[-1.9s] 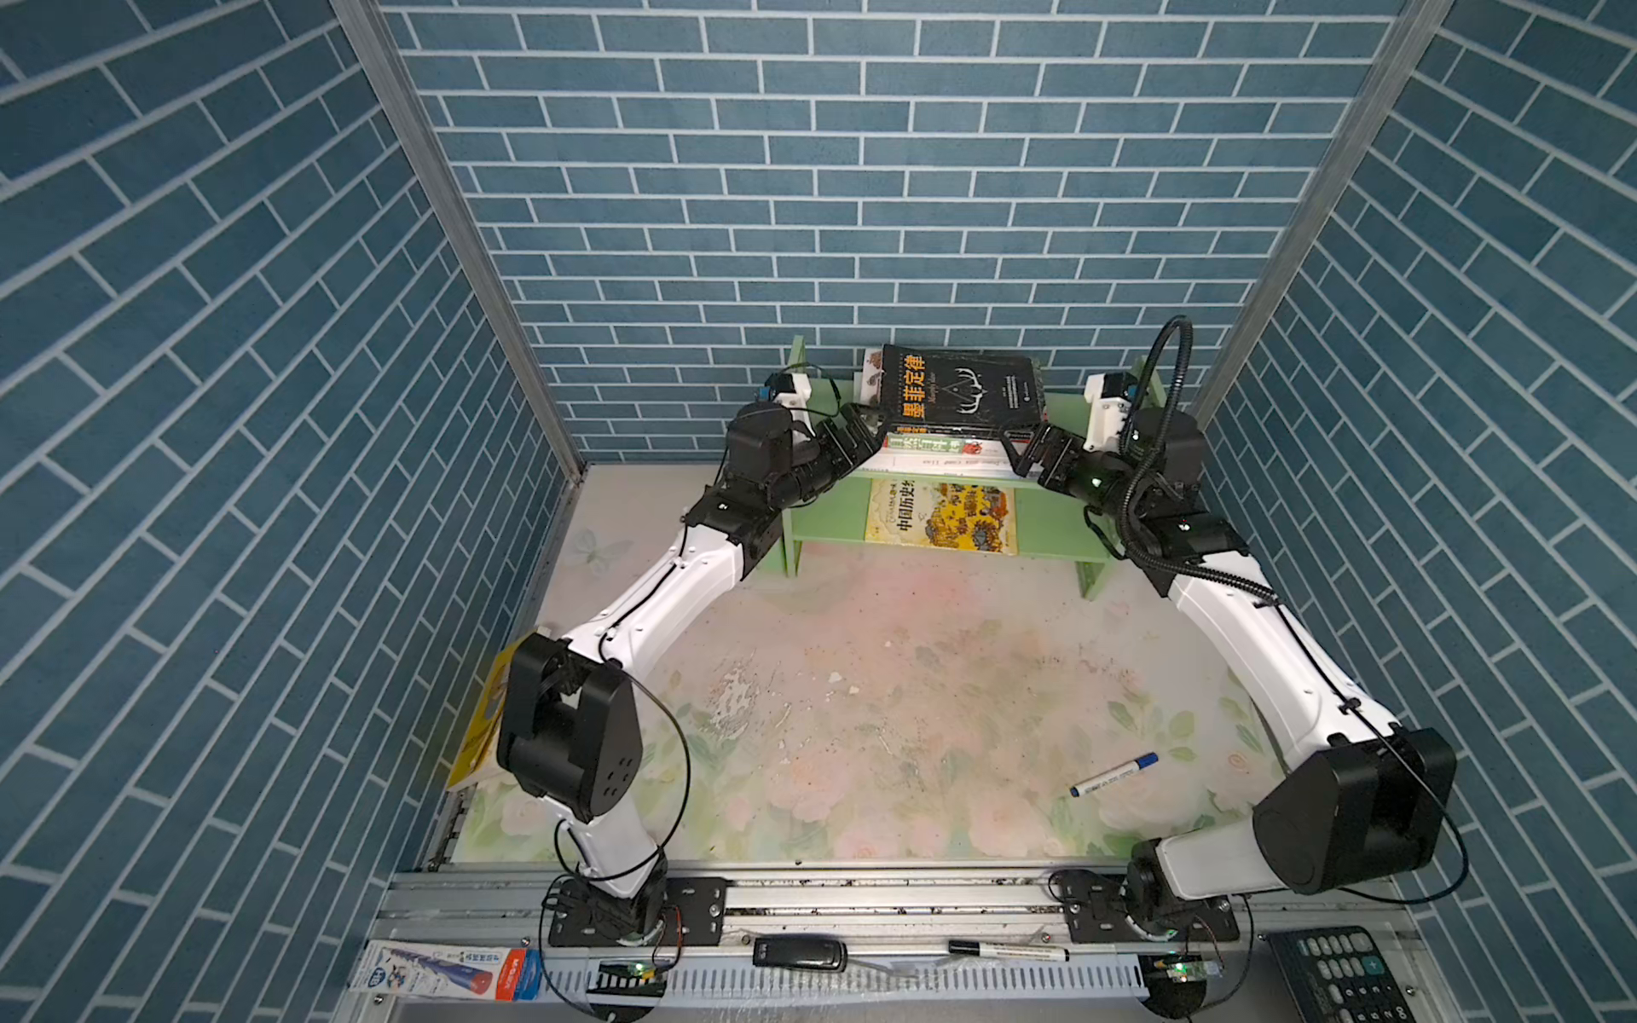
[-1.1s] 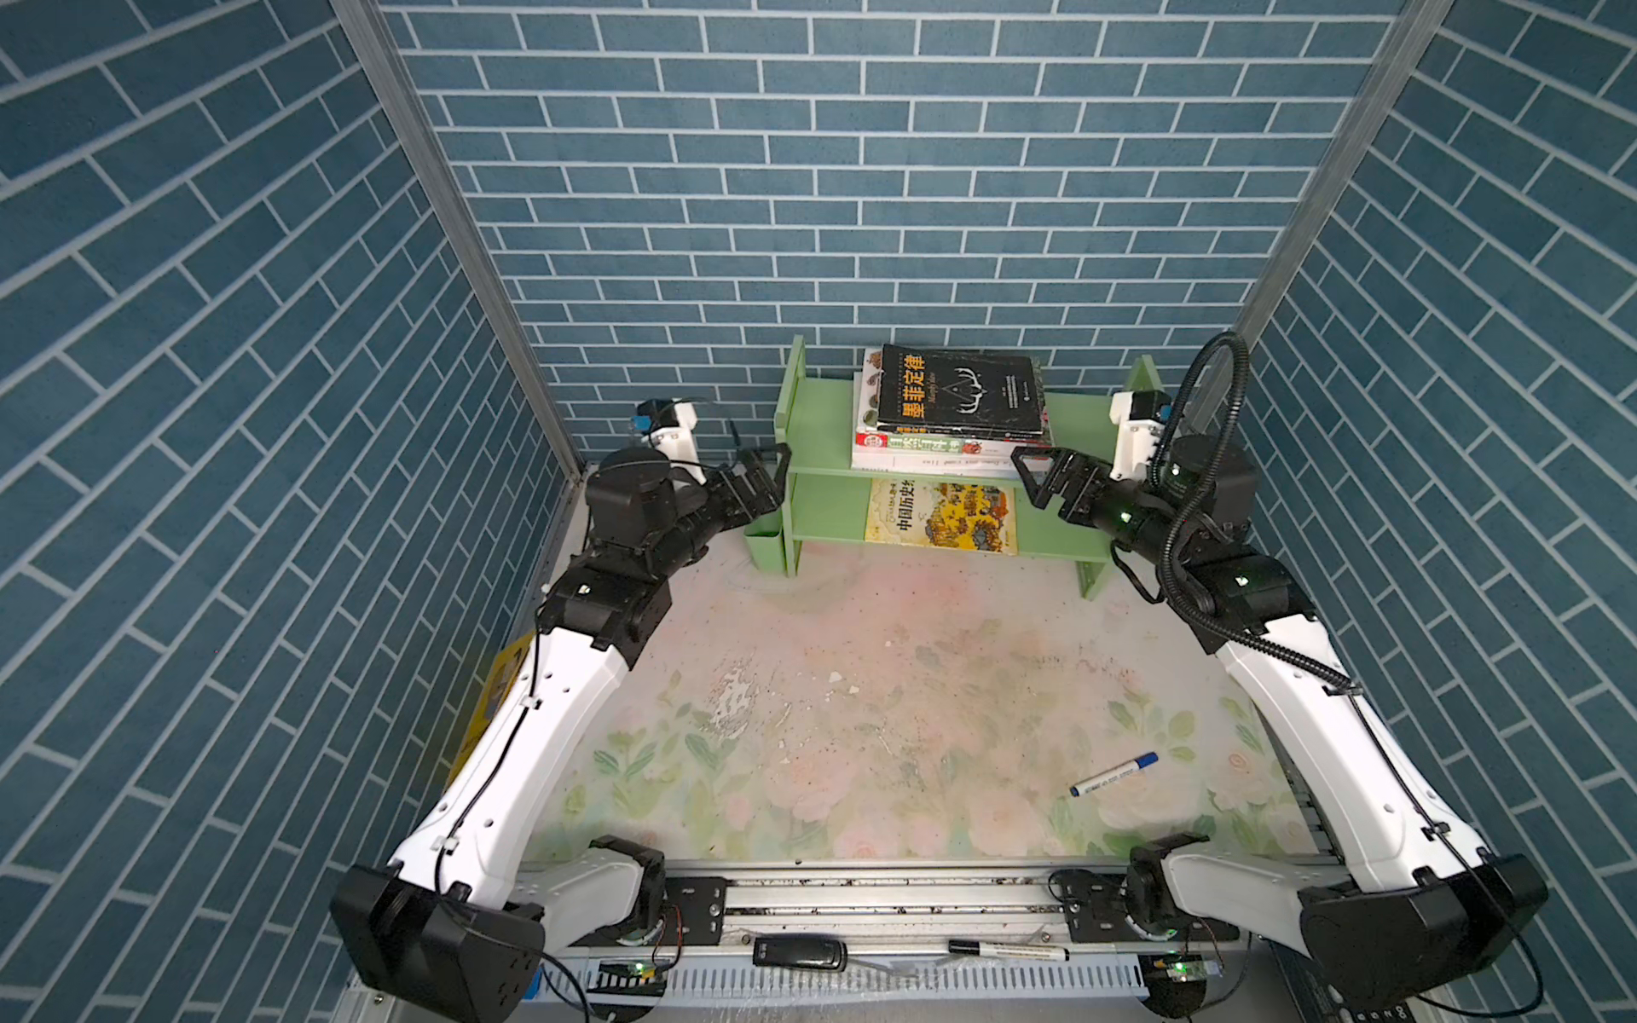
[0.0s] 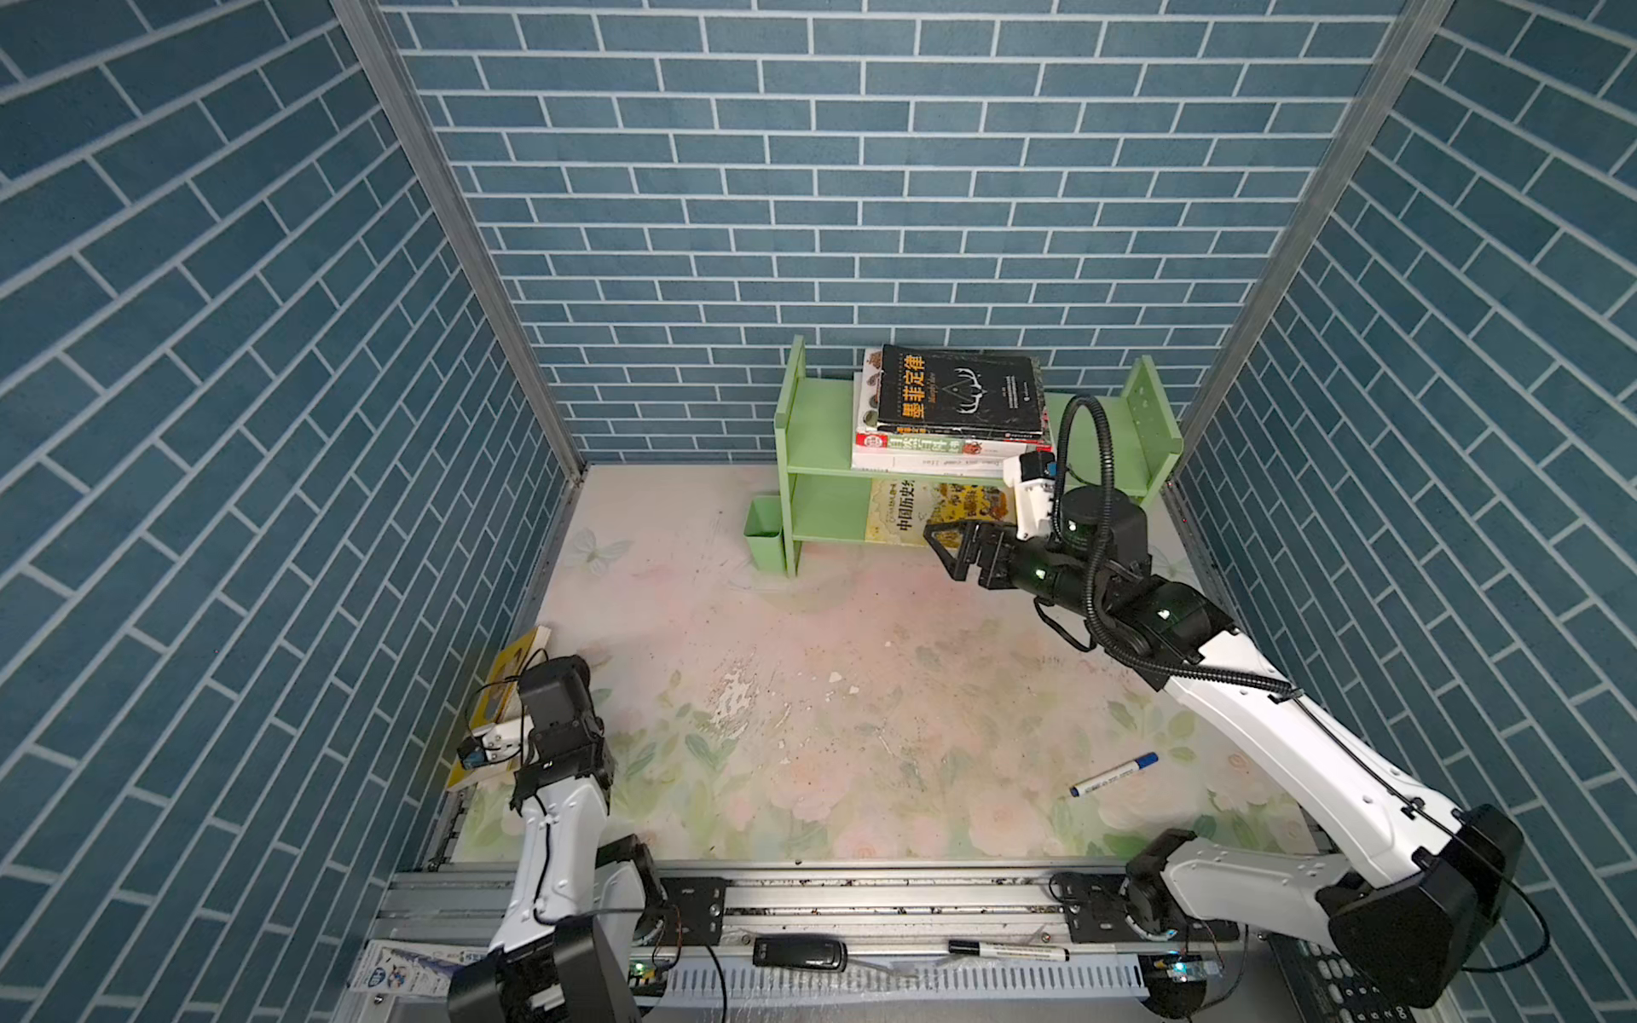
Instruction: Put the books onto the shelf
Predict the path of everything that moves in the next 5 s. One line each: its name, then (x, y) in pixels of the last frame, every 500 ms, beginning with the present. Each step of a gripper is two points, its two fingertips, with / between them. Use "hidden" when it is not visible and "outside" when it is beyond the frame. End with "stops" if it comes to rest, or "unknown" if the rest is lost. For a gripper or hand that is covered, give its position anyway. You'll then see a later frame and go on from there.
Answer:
yellow book: (496, 706) (496, 706) (496, 706) (497, 706) (500, 705) (520, 692) (579, 648) (664, 614) (749, 581) (841, 590) (878, 610)
robot's left gripper: (568, 728)/(551, 666) (559, 733)/(528, 681) (522, 747)/(482, 701) (524, 757)/(482, 717) (516, 727)/(502, 717) (514, 714)/(507, 709) (597, 656)/(593, 649) (656, 643)/(657, 634) (735, 581)/(738, 576) (820, 577)/(822, 573) (857, 598)/(859, 594)
robot's right gripper: (928, 531)/(976, 533) (921, 523)/(970, 528) (912, 525)/(962, 530) (915, 528)/(966, 534) (918, 528)/(970, 535) (919, 527)/(971, 534) (923, 537)/(975, 544) (915, 570)/(964, 576) (913, 574)/(933, 588) (911, 590)/(918, 597) (903, 593)/(903, 596)

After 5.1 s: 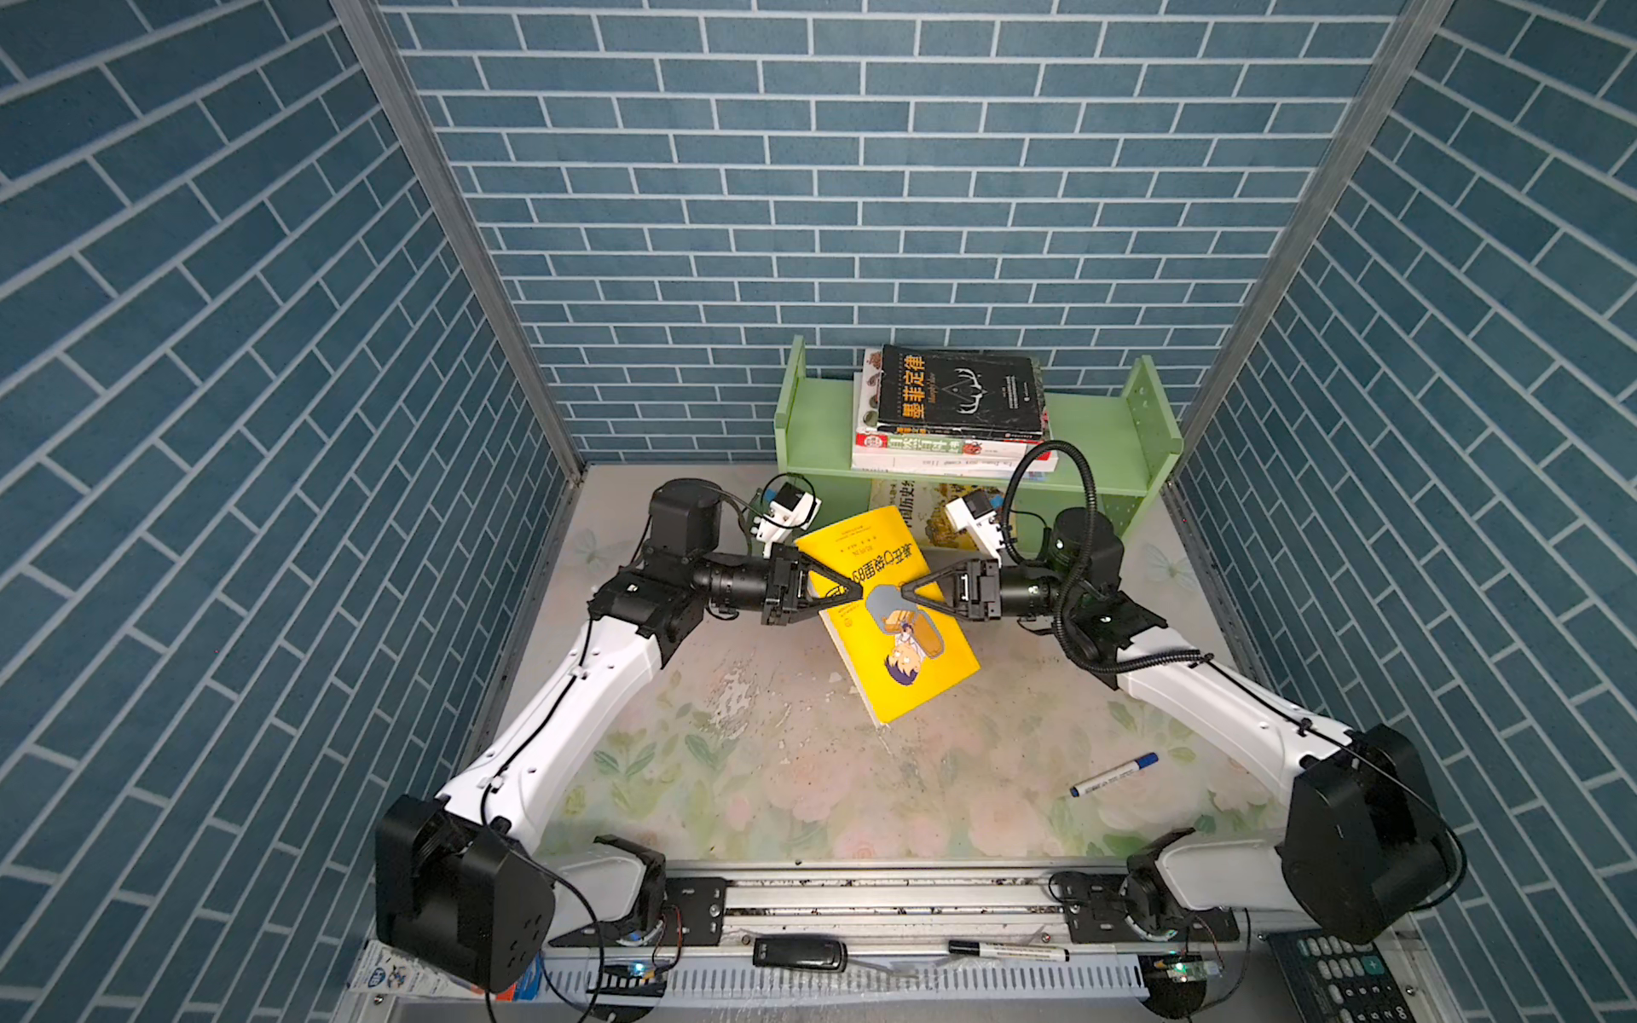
yellow book: (885, 614) (893, 605) (910, 550) (938, 461) (939, 436) (932, 431) (940, 433) (949, 468) (936, 549) (935, 589) (944, 593)
robot's left gripper: (859, 595)/(861, 592) (859, 584)/(868, 574) (812, 548)/(845, 535) (781, 575)/(814, 552) (844, 535)/(863, 512) (893, 496)/(898, 485) (897, 476)/(899, 473) (890, 500)/(892, 497) (881, 579)/(883, 575) (884, 607)/(886, 603) (891, 605)/(893, 600)
robot's right gripper: (904, 591)/(903, 593) (909, 586)/(909, 587) (919, 541)/(919, 542) (968, 456)/(969, 457) (953, 445)/(954, 447) (957, 437)/(957, 438) (957, 433)/(957, 437) (1010, 519)/(1018, 518) (986, 601)/(992, 609) (1001, 603)/(1002, 617) (1008, 601)/(1006, 611)

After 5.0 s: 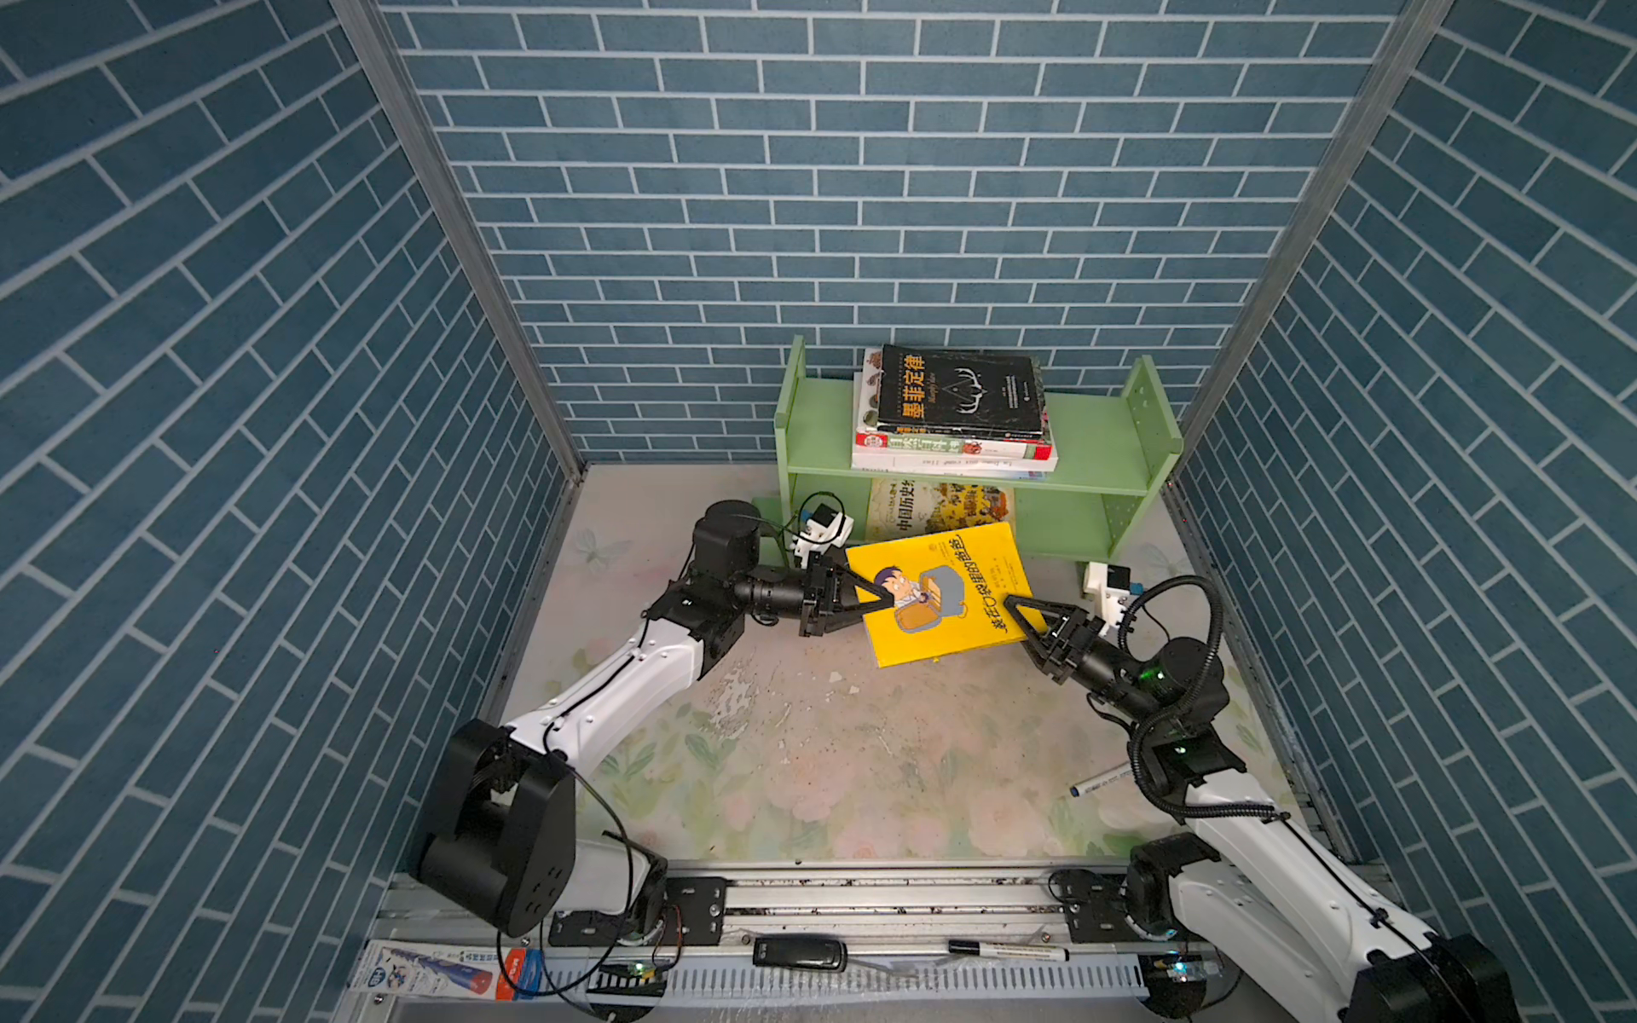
yellow book: (944, 593) (949, 593) (953, 574) (957, 555) (960, 532) (964, 510) (957, 506) (947, 508) stops
robot's left gripper: (890, 606)/(892, 601) (895, 603)/(897, 598) (901, 580)/(906, 571) (885, 552)/(896, 535) (849, 530)/(859, 513) (843, 566)/(859, 547) stops
robot's right gripper: (1008, 599)/(1005, 610) (1007, 606)/(1006, 612) (1011, 595)/(1011, 600) (1012, 566)/(1011, 571) (1014, 537)/(1013, 542) (1019, 519)/(1017, 523) (997, 521)/(997, 526) (989, 518)/(990, 523) stops

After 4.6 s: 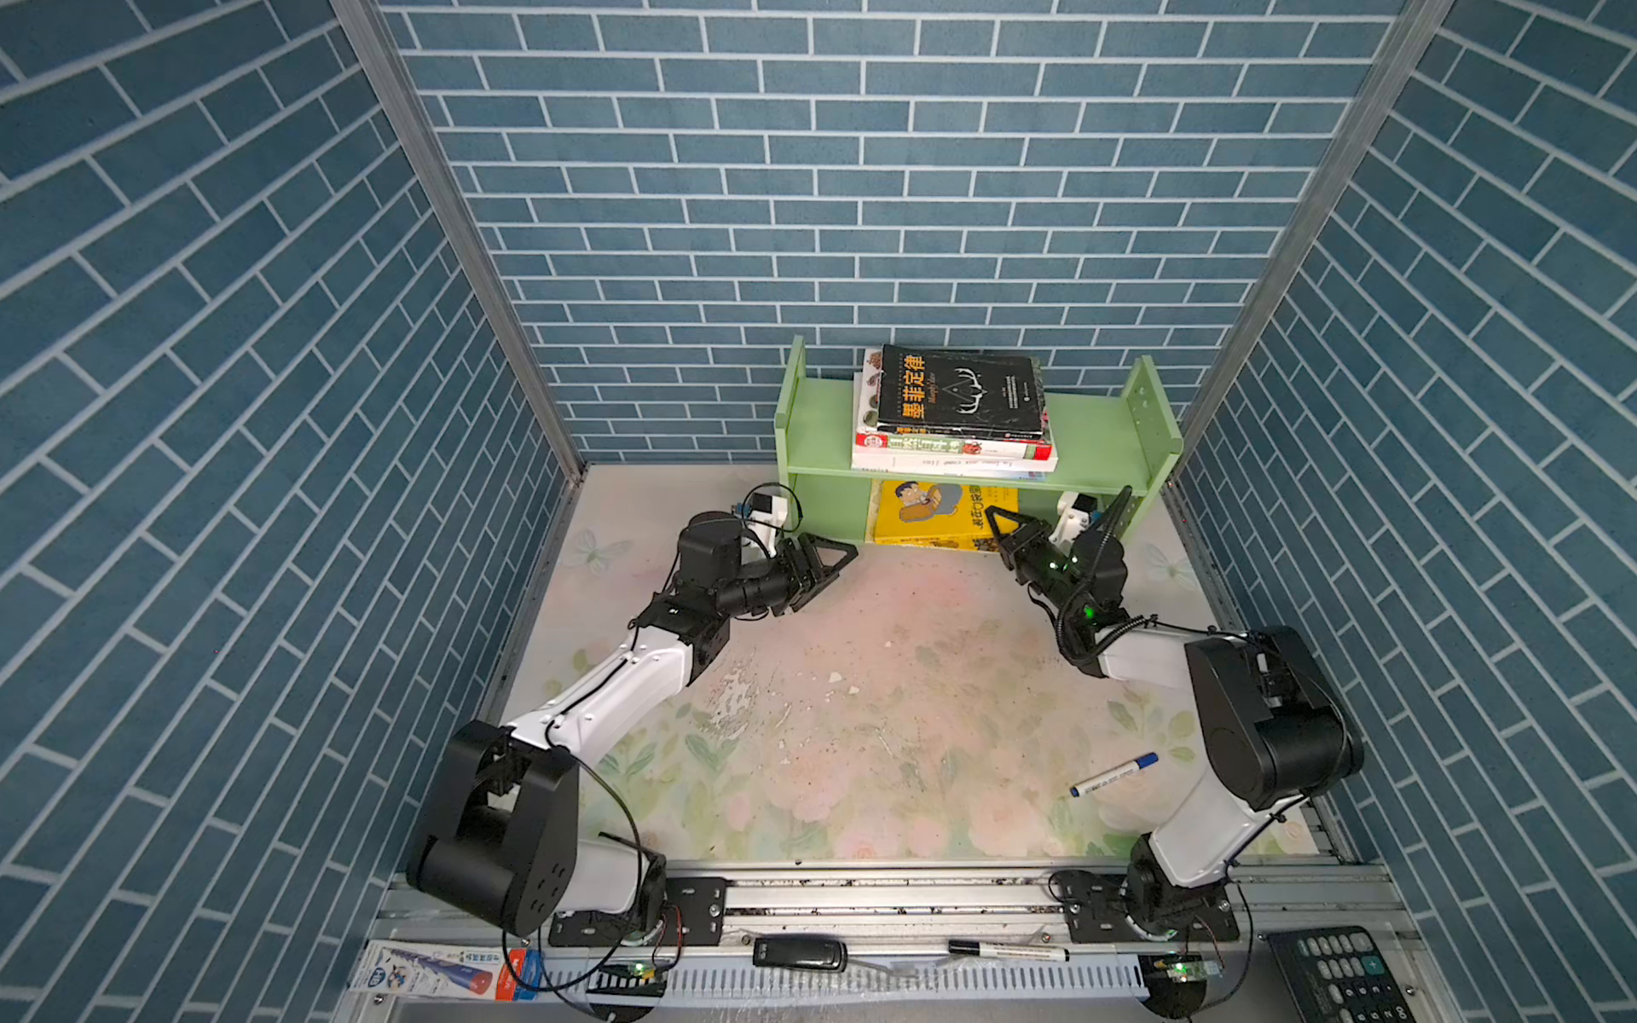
robot's right gripper: (989, 510)/(991, 514) (988, 509)/(990, 514) (989, 510)/(994, 521) (990, 509)/(992, 514) (987, 515)/(988, 520) (990, 510)/(1000, 529) (1004, 517)/(1020, 537) (1009, 526)/(1027, 545) (1009, 550)/(1026, 573) (1000, 540)/(1014, 564) (988, 551)/(1002, 573)

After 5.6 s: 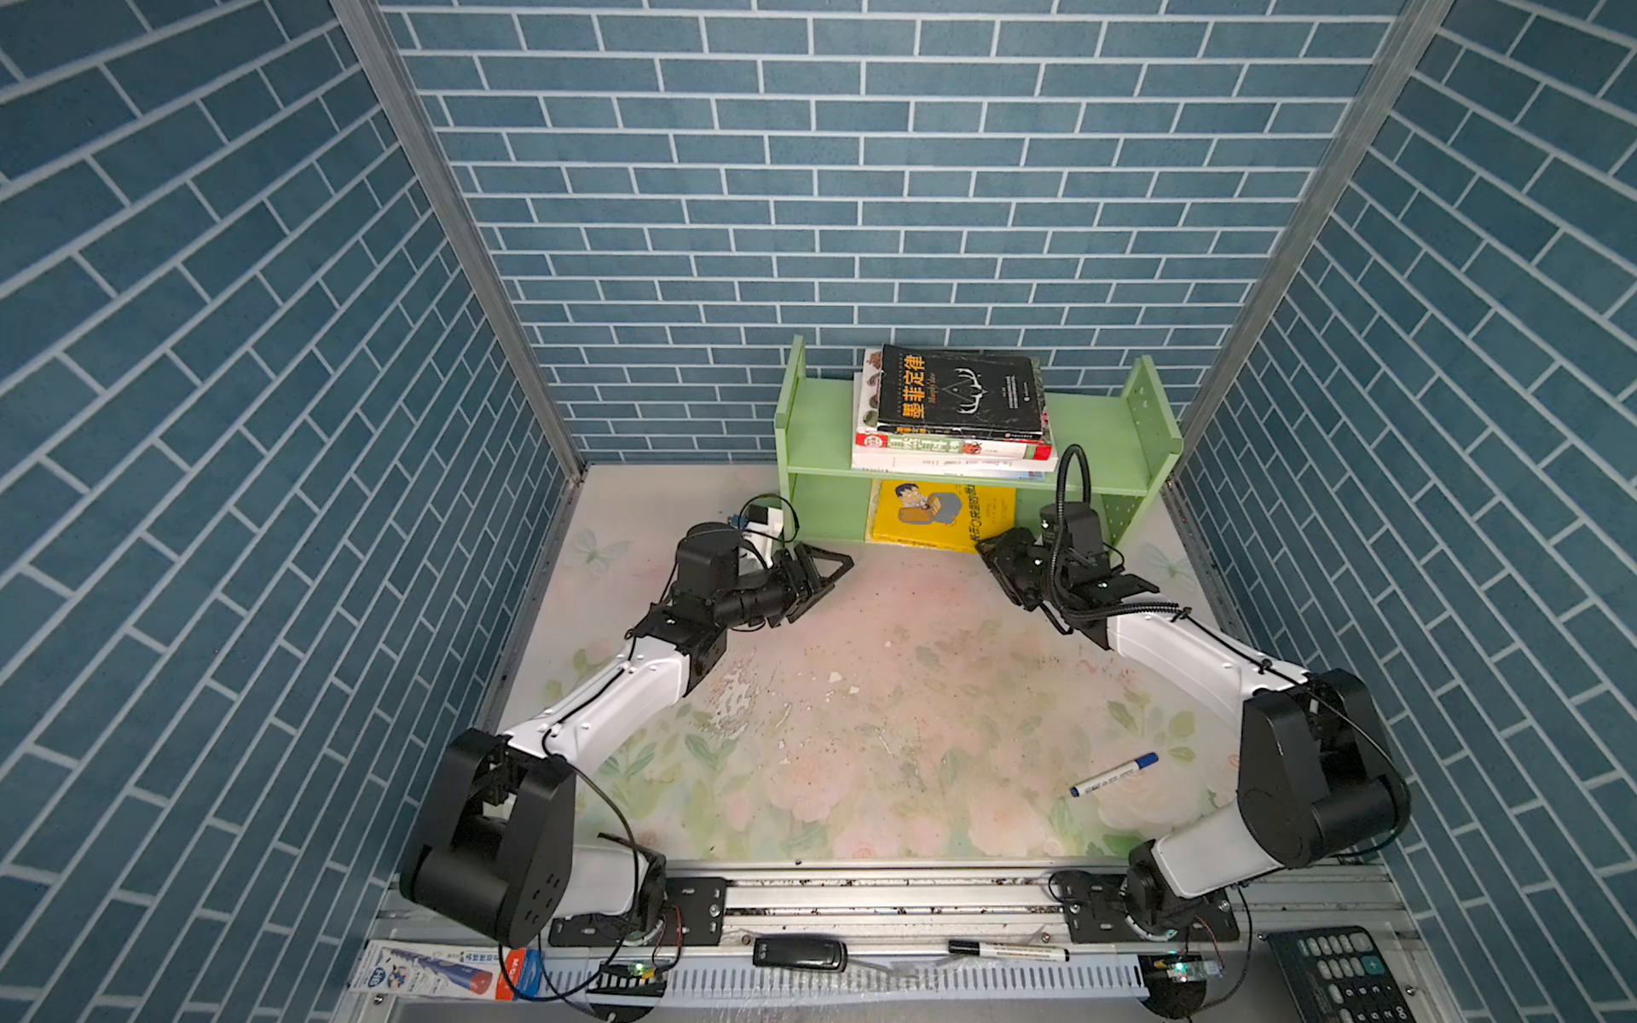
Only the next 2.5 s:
robot's left gripper: (833, 582)/(851, 562) (833, 581)/(850, 562) (778, 590)/(812, 568) (630, 626)/(699, 620) (621, 620)/(685, 614) (625, 608)/(689, 602)
robot's right gripper: (980, 545)/(994, 566) (976, 538)/(990, 558) (996, 562)/(1021, 584) (1114, 624)/(1179, 652) (1116, 619)/(1182, 637) (1103, 603)/(1166, 617)

